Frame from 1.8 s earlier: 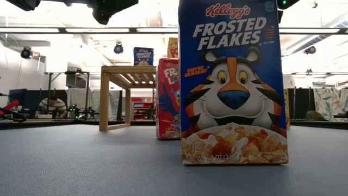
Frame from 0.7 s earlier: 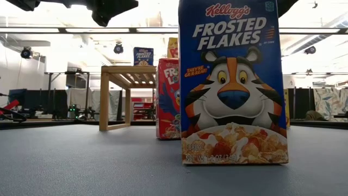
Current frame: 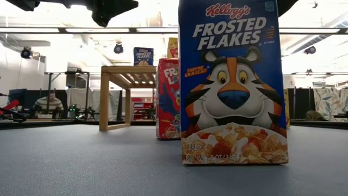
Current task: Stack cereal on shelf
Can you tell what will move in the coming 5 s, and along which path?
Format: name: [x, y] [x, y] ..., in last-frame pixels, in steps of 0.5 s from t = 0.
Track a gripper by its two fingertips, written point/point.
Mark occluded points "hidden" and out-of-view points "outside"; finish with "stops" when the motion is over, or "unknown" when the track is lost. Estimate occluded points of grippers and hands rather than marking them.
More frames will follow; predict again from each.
robot's left gripper: [137, 4]/outside [137, 4]/outside [137, 4]/outside [137, 4]/outside [137, 4]/outside [137, 4]/outside outside outside [91, 12]/outside [91, 12]/outside [94, 16]/[91, 4]

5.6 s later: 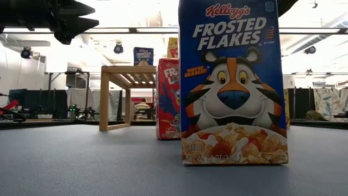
robot's left gripper: [99, 22]/[96, 12] [87, 24]/[83, 15] [86, 34]/[82, 26] [88, 37]/[84, 30] [89, 40]/[85, 34] [91, 43]/[86, 37] stops
robot's right gripper: [206, 52]/[205, 56] [205, 52]/[205, 55] [205, 51]/[204, 55] [205, 51]/[204, 55] [206, 50]/[205, 54] [207, 50]/[206, 54] [207, 52]/[206, 56] [207, 53]/[206, 58] [209, 53]/[209, 59] [220, 46]/[219, 52] [234, 34]/[234, 39]

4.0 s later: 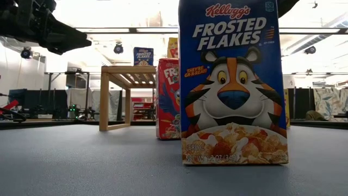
robot's right gripper: [209, 53]/[209, 59] [220, 46]/[219, 52] [234, 34]/[234, 39] [240, 8]/[231, 18] [222, 16]/[211, 25] [206, 36]/[195, 45] [195, 54]/[183, 62] [194, 55]/[182, 63] [195, 51]/[180, 63] [189, 64]/[177, 72] [186, 70]/[174, 79]

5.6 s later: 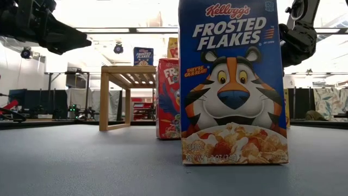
red Froot Loops cereal box: [181, 99] [181, 99] [181, 99] [181, 99] [182, 100] [182, 100] [182, 95] [188, 59] hidden hidden hidden
robot's right gripper: [183, 77]/[172, 86] [181, 87]/[173, 94] [181, 87]/[173, 94] [180, 89]/[174, 94] [180, 82]/[174, 86] [180, 80]/[176, 85] [180, 76]/[176, 80] [188, 42]/[185, 46] [205, 25]/[203, 28] [216, 19]/[214, 22] [219, 21]/[218, 23]

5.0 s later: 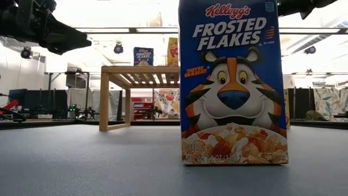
robot's right gripper: [219, 21]/[218, 23] [219, 31]/[217, 33] [218, 36]/[216, 38] [218, 37]/[216, 40] [219, 37]/[215, 42] [225, 38]/[222, 43] [237, 32]/[233, 38] [261, 13]/[253, 21] [273, 2]/[258, 14] [253, 19]/[242, 27] [249, 20]/[239, 31]

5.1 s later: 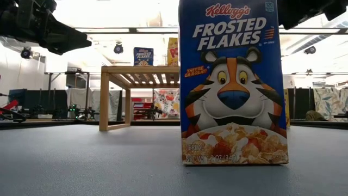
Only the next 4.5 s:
robot's right gripper: [254, 18]/[241, 29] [250, 32]/[241, 40] [240, 14]/[232, 26] [249, 13]/[248, 19] [270, 42]/[270, 41] [267, 54]/[270, 55] [264, 75]/[264, 76] [263, 87]/[262, 88] [264, 82]/[262, 83] [264, 89]/[261, 89]

